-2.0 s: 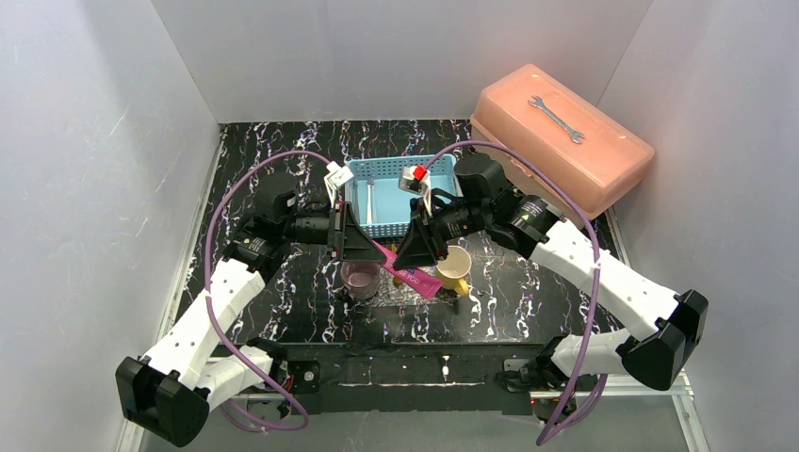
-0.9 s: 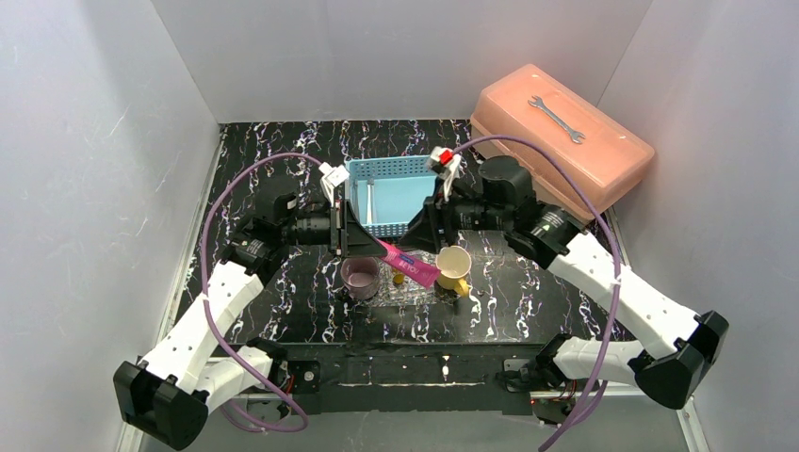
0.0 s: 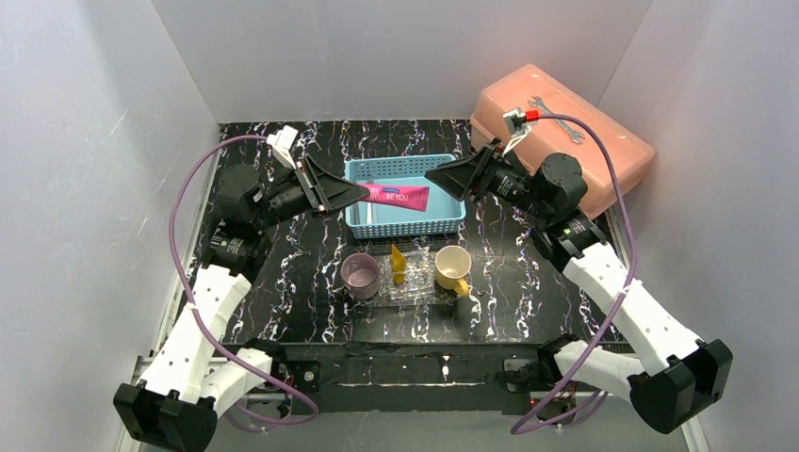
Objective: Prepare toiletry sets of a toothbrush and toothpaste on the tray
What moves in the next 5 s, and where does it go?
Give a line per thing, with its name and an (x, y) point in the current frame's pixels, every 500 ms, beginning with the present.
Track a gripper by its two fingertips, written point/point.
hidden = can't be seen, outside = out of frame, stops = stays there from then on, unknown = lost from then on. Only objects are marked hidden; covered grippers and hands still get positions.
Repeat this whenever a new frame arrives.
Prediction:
pink toothpaste tube: (393, 196) (391, 173) (390, 167) (390, 165) (390, 167) (390, 167) (390, 175) (396, 183) (409, 201) (422, 220) (427, 235)
robot's left gripper: (364, 192)/(366, 190) (359, 173)/(359, 169) (359, 172)/(358, 166) (359, 171)/(358, 165) (360, 173)/(358, 168) (360, 176)/(359, 171) (367, 193)/(367, 183) (356, 207)/(366, 199) (337, 218)/(355, 214) (339, 224)/(359, 222) (332, 232)/(355, 230)
robot's right gripper: (428, 170)/(439, 165) (427, 161)/(433, 157) (420, 157)/(421, 156) (409, 163)/(410, 163) (408, 164)/(408, 164) (408, 165)/(408, 165) (407, 173)/(407, 173) (419, 174)/(419, 174) (434, 191)/(435, 191) (437, 216)/(437, 216) (430, 231)/(431, 231)

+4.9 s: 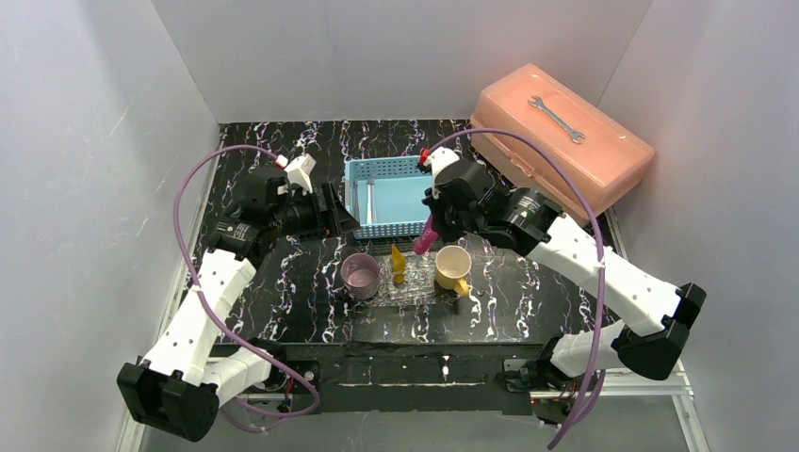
pink toothpaste tube: (428, 234) (422, 239) (418, 245) (417, 251) (416, 254) (416, 258) (415, 262) (418, 266) stops
robot's right gripper: (435, 225)/(435, 225) (426, 234)/(427, 234) (422, 235)/(422, 235) (422, 241)/(422, 241) (421, 245)/(421, 245) (420, 248)/(420, 248) (419, 251)/(419, 251) (422, 255)/(422, 255) stops

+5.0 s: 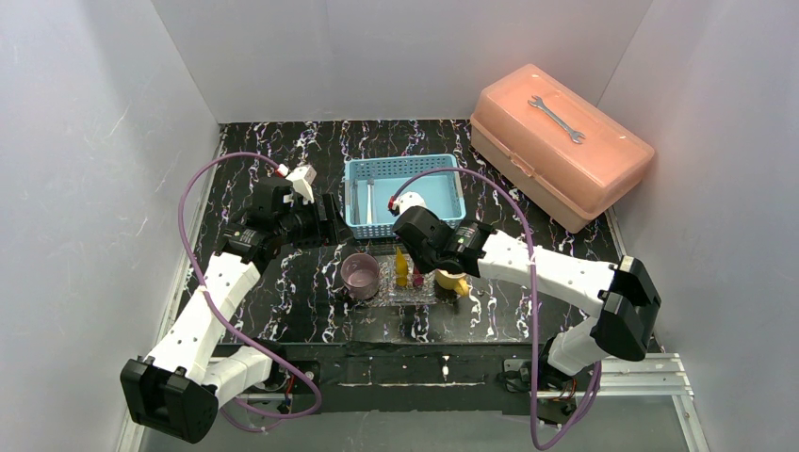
robot's right gripper: (420, 258)/(424, 256) (410, 251)/(424, 244) (383, 224)/(399, 215) (376, 205)/(393, 198) (374, 207)/(389, 202) (369, 203)/(383, 199) (371, 203)/(383, 200) (372, 206)/(382, 203) (378, 204)/(381, 203) (380, 203)/(381, 203) (382, 196)/(382, 195)

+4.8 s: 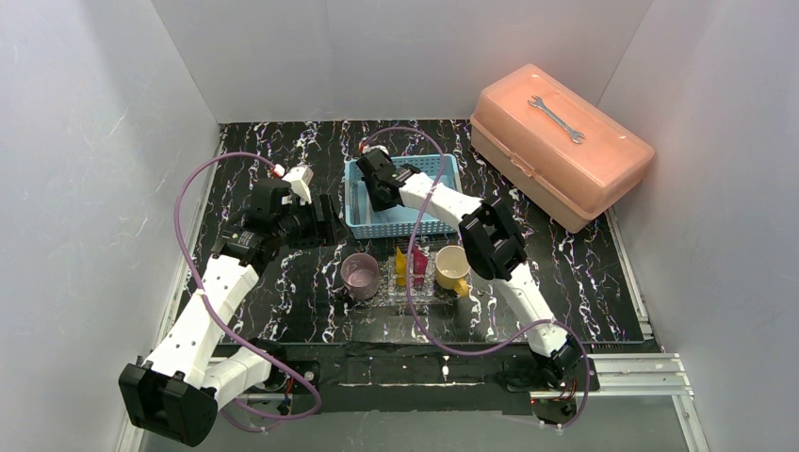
light blue toothbrush: (375, 199) (379, 189) (384, 179) (396, 197) (406, 226) (408, 253) (407, 264) (405, 267) (403, 268) (401, 269) (395, 279)
robot's left gripper: (322, 233)/(346, 233) (321, 233)/(346, 232) (325, 233)/(349, 233) (336, 233)/(358, 235) (358, 232)/(373, 237) (373, 233)/(379, 243) (377, 233)/(379, 246) (377, 236)/(378, 245) (377, 240)/(377, 244) (376, 241)/(376, 241) (375, 247)/(375, 247)
robot's right gripper: (382, 204)/(382, 204) (381, 191)/(382, 191) (384, 180)/(385, 180) (386, 174)/(386, 174) (398, 201)/(398, 201) (405, 239)/(405, 239) (404, 261)/(404, 261) (400, 263)/(400, 263) (398, 264)/(398, 264) (398, 263)/(398, 263) (399, 257)/(405, 244)

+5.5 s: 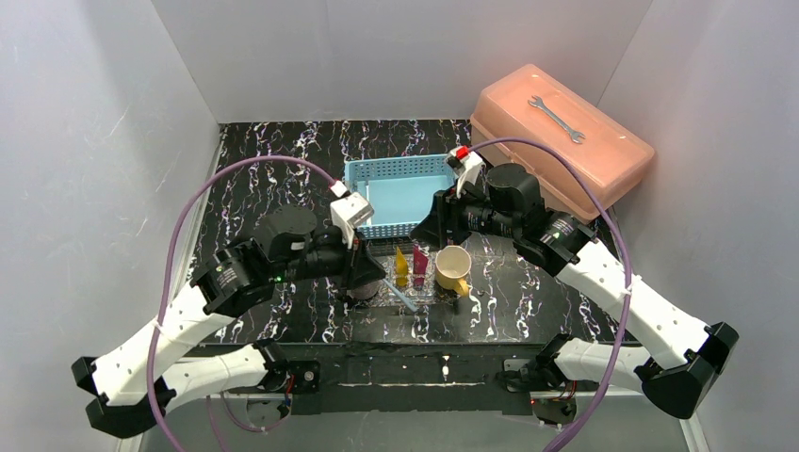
robot's left gripper: (385, 269)/(386, 269) (390, 261)/(391, 262) (392, 259)/(393, 260) (394, 264)/(395, 265) (398, 267)/(399, 268) (402, 268)/(403, 269) (404, 270)/(404, 271) (405, 269)/(406, 270) (402, 270)/(405, 273) (397, 271)/(404, 277) (392, 255)/(414, 276)

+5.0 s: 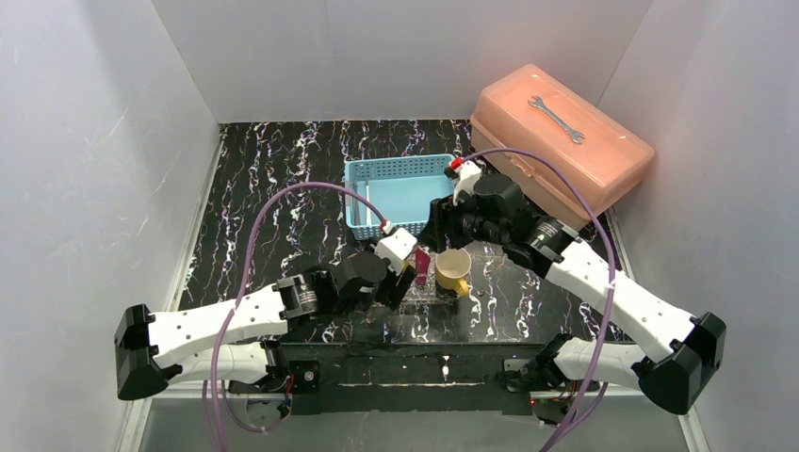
white toothbrush: (368, 202) (368, 202) (368, 202) (368, 202) (368, 202) (369, 203) (373, 203) (375, 204) (378, 201) (383, 186) (386, 176)
robot's left gripper: (393, 263)/(410, 279) (383, 242)/(411, 268) (360, 236)/(393, 260) (317, 225)/(356, 238) (299, 232)/(339, 242) stops
robot's right gripper: (418, 236)/(438, 226) (399, 215)/(421, 206) (381, 203)/(404, 195) (367, 209)/(389, 201) (362, 211)/(381, 204) (363, 212)/(380, 207) (370, 210)/(382, 206) (378, 208)/(378, 208) (380, 209)/(381, 208) (383, 200)/(383, 199) (384, 179)/(385, 179)

